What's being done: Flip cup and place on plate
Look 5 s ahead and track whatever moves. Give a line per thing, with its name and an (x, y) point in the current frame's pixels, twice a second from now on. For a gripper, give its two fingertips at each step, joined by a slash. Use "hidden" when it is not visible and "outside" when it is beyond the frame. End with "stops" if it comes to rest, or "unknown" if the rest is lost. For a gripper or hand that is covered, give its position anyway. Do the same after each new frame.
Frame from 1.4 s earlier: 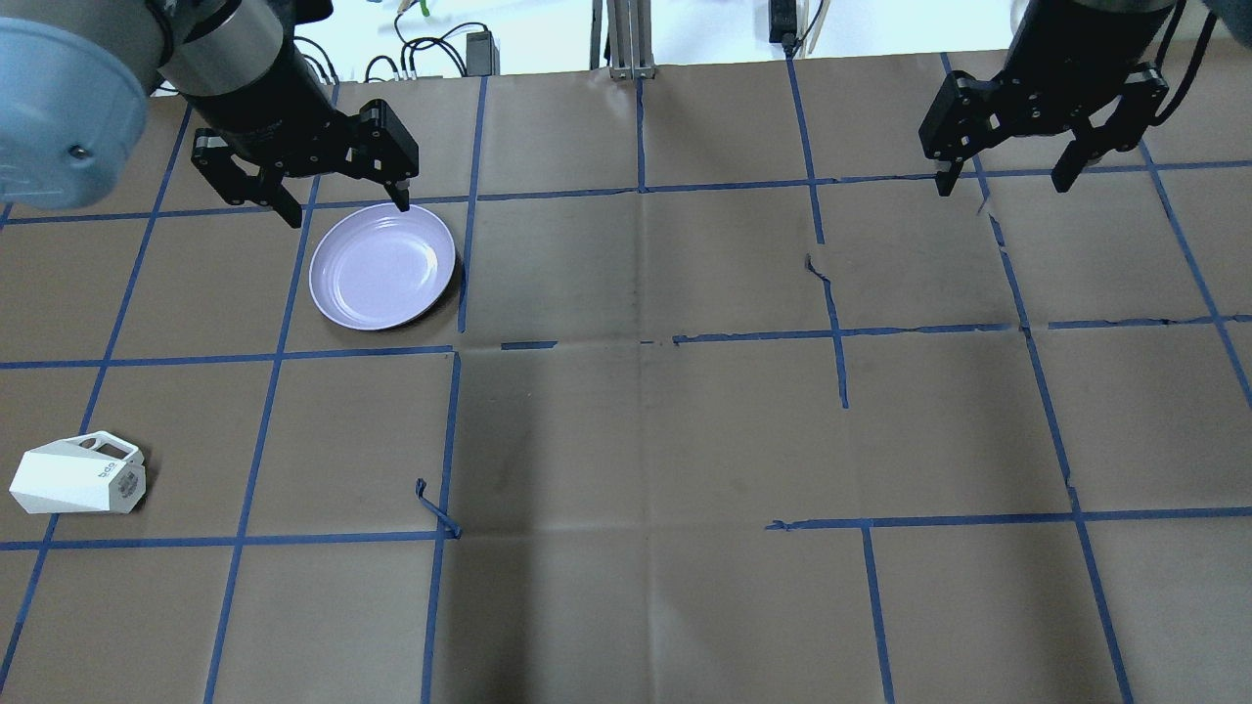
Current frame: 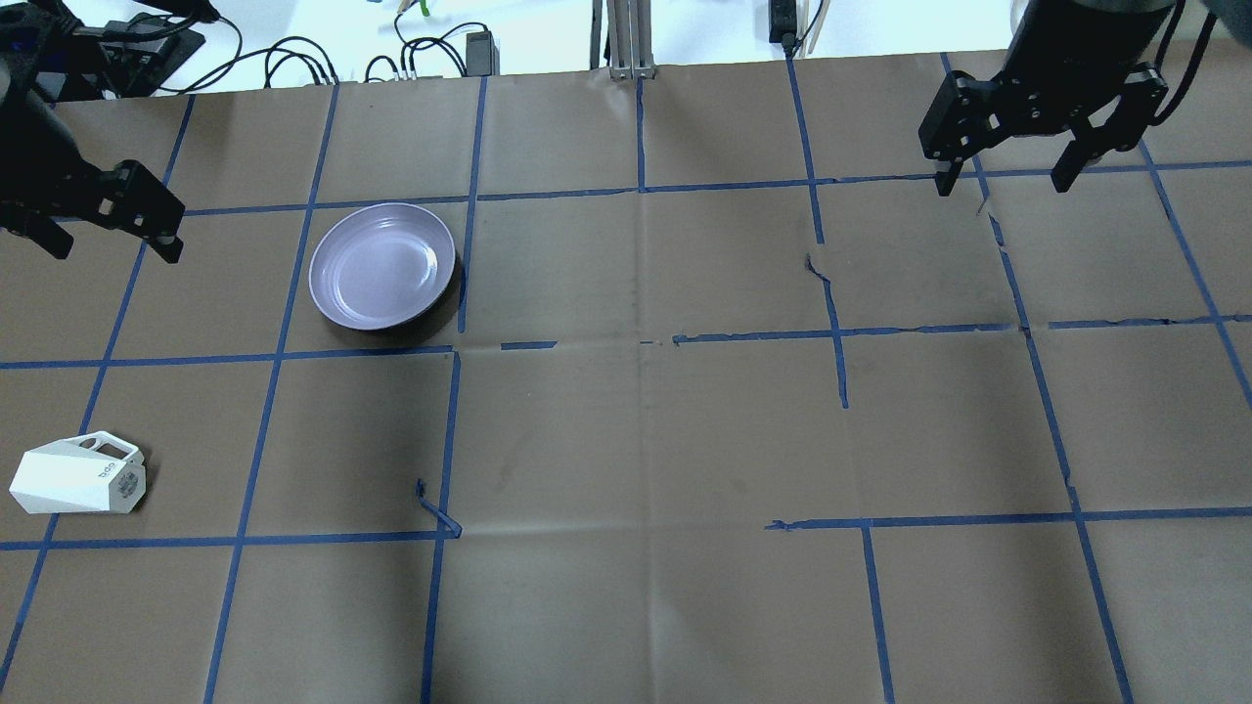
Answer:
white faceted cup: (78, 475) (78, 475) (78, 475) (78, 475) (79, 475) (81, 475) (84, 475) (75, 446) (73, 413) (147, 309) (224, 241)
robot's left gripper: (75, 249)/(180, 252) outside/(70, 295) outside outside outside/(3, 425) (26, 466)/(33, 468) (57, 477)/(56, 476) (58, 451)/(58, 451) (44, 396)/(45, 396) (93, 299)/(95, 300) (248, 217)/(250, 218)

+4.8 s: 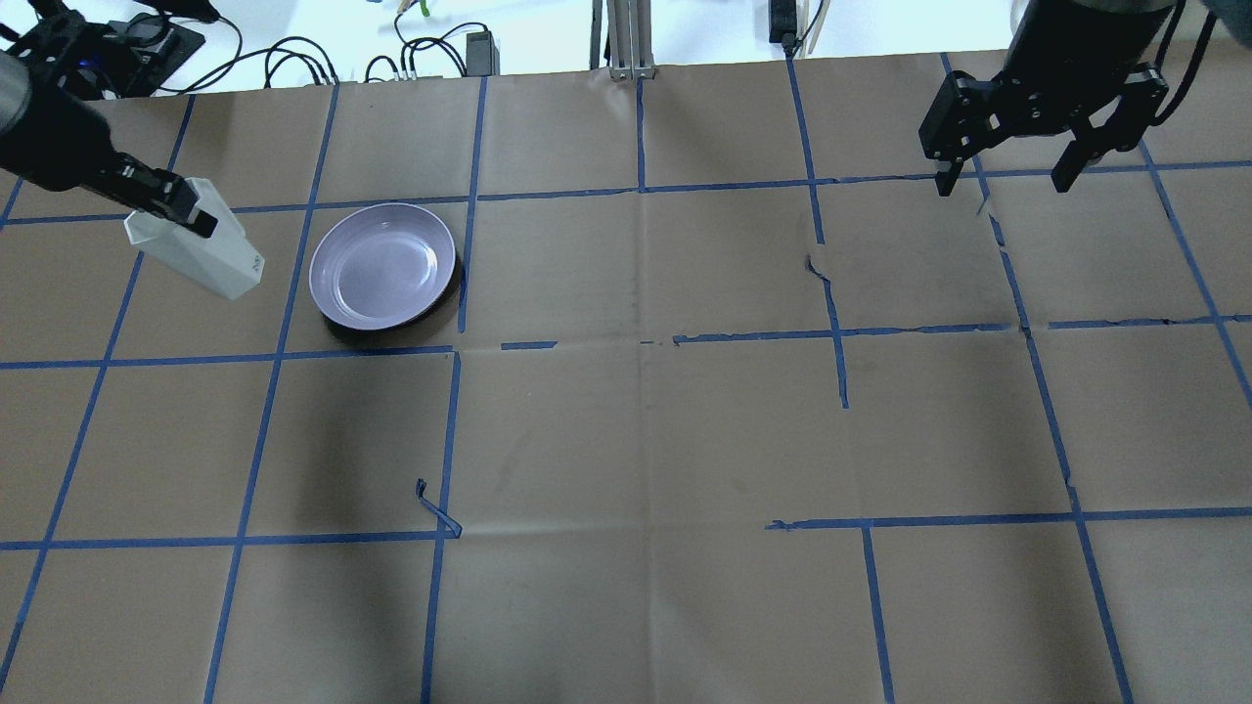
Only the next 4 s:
white faceted cup: (196, 241) (278, 241) (341, 243) (355, 254) (378, 266) stops
robot's left gripper: (197, 233)/(199, 233) (323, 205)/(325, 206) (367, 231)/(370, 231) (386, 241)/(388, 242) (382, 243)/(401, 251) (355, 223)/(416, 246) (339, 190)/(412, 203) (309, 171)/(398, 175) (290, 202)/(390, 202)

